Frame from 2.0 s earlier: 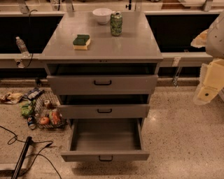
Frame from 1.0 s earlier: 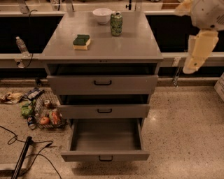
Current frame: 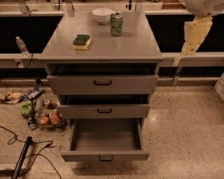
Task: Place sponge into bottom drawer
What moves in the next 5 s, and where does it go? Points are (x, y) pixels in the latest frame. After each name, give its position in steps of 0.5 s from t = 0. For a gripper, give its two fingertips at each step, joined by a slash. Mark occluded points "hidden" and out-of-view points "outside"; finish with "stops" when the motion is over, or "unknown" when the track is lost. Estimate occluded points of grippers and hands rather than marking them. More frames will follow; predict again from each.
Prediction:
robot gripper: (168, 0)/(182, 57) (148, 3)/(171, 58) (113, 13)/(149, 60) (111, 16)/(152, 55) (103, 13)/(144, 48) (90, 16)/(134, 39) (81, 21)/(125, 35) (72, 27)/(114, 34) (69, 31)/(106, 35) (69, 35)/(101, 37) (69, 39)/(96, 38)

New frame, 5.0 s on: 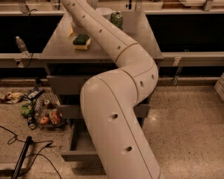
green and yellow sponge: (82, 42) (82, 42) (82, 42) (83, 41) (87, 37) (93, 37) (104, 43) (114, 60) (117, 75) (116, 83) (115, 86)
robot gripper: (69, 39)/(96, 38) (71, 41)/(94, 40) (72, 43)/(91, 42) (75, 43)/(91, 42) (79, 39)/(96, 40) (85, 37)/(102, 40) (95, 39)/(113, 49) (106, 53)/(121, 66) (111, 67)/(125, 81) (111, 75)/(123, 89) (110, 79)/(122, 93)

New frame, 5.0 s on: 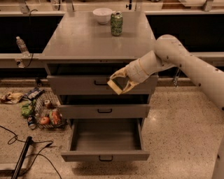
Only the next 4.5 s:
green and yellow sponge: (115, 86) (112, 108) (111, 121) (110, 125) (110, 129) (110, 133) (110, 134) (110, 134) (110, 135) (115, 141)
robot gripper: (110, 79)/(122, 93) (109, 99)/(116, 115) (110, 113)/(112, 129) (109, 117)/(111, 133) (109, 123)/(111, 138) (110, 127)/(111, 142) (111, 128)/(112, 143) (110, 128)/(112, 142) (111, 128)/(113, 143) (116, 126)/(116, 142)

